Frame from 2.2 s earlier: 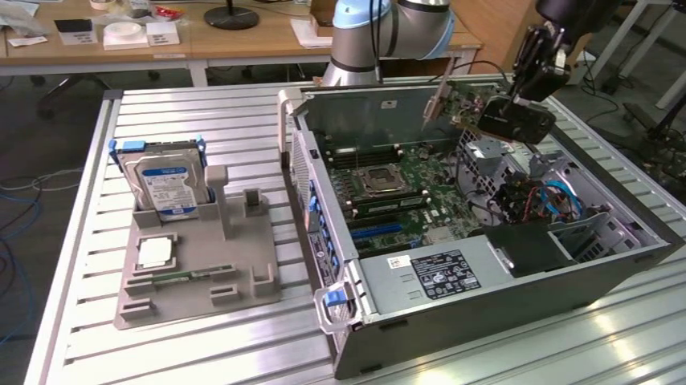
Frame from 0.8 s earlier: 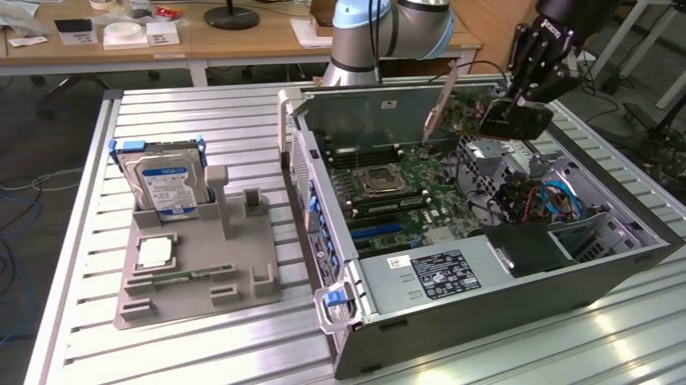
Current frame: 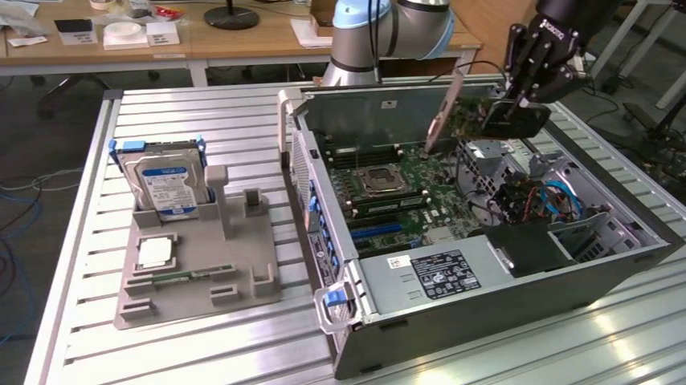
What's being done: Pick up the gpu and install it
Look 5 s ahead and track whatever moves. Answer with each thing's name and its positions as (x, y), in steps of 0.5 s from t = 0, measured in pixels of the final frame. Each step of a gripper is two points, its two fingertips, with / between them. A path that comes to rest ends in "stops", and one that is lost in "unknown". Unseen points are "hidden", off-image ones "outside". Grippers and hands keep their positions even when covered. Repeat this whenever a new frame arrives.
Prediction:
graphics card: (490, 117) (489, 118) (489, 118) (488, 118) (488, 118) (484, 120) (479, 121) (476, 122) (475, 123) stops
gripper: (505, 110)/(511, 118) (505, 110)/(512, 118) (505, 110)/(512, 118) (505, 110)/(512, 118) (504, 111)/(511, 119) (501, 112)/(508, 120) (494, 114)/(501, 122) (493, 115)/(500, 123) (493, 115)/(499, 123) (490, 116)/(497, 124) (488, 117)/(494, 125)

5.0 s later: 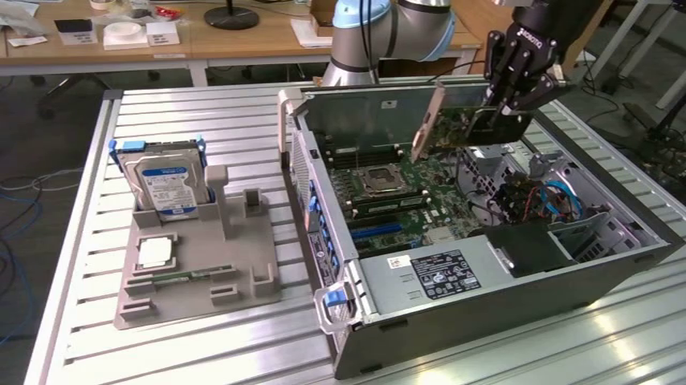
graphics card: (471, 125) (469, 127) (467, 128) (466, 130) (464, 132) (462, 133) stops
gripper: (488, 117)/(494, 125) (486, 118)/(493, 126) (484, 120)/(490, 128) (481, 122)/(488, 130) (479, 124)/(485, 133) (478, 125)/(485, 133) stops

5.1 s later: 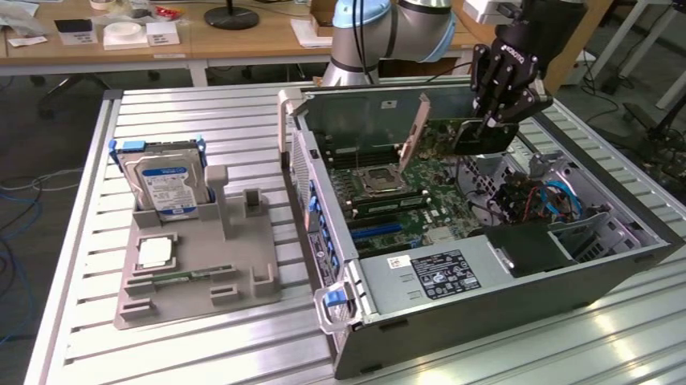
graphics card: (459, 137) (459, 137) (458, 137) (457, 137) (456, 138) (453, 140) (450, 143) (448, 145) (446, 148) stops
gripper: (474, 128)/(481, 136) (474, 128)/(481, 136) (474, 128)/(480, 137) (473, 129)/(479, 137) (471, 129)/(477, 137) (469, 132)/(475, 140) (466, 135)/(472, 144) (464, 137)/(470, 145) (461, 139)/(467, 148) stops

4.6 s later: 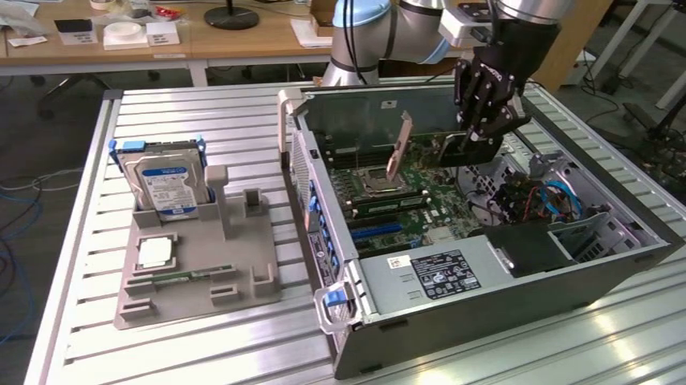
graphics card: (445, 150) (444, 151) (443, 151) (442, 152) (441, 153) (441, 153) (440, 154) (439, 156) (436, 159) stops
gripper: (459, 141)/(465, 149) (458, 142)/(464, 151) (457, 144)/(463, 152) (457, 144)/(463, 152) (455, 145)/(461, 153) (455, 145)/(460, 153) (455, 145)/(460, 153) (454, 147)/(459, 155) (451, 150)/(456, 159) stops

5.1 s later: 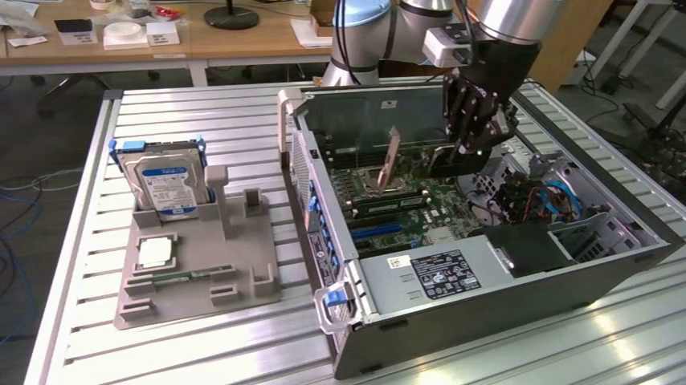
graphics card: (434, 161) (433, 162) (433, 163) (432, 164) (430, 166) (427, 169) (424, 171) stops
gripper: (448, 153)/(454, 161) (448, 153)/(454, 162) (448, 154)/(453, 162) (447, 155)/(452, 164) (445, 158)/(450, 166) (441, 159)/(446, 168) (437, 162)/(443, 170) stops

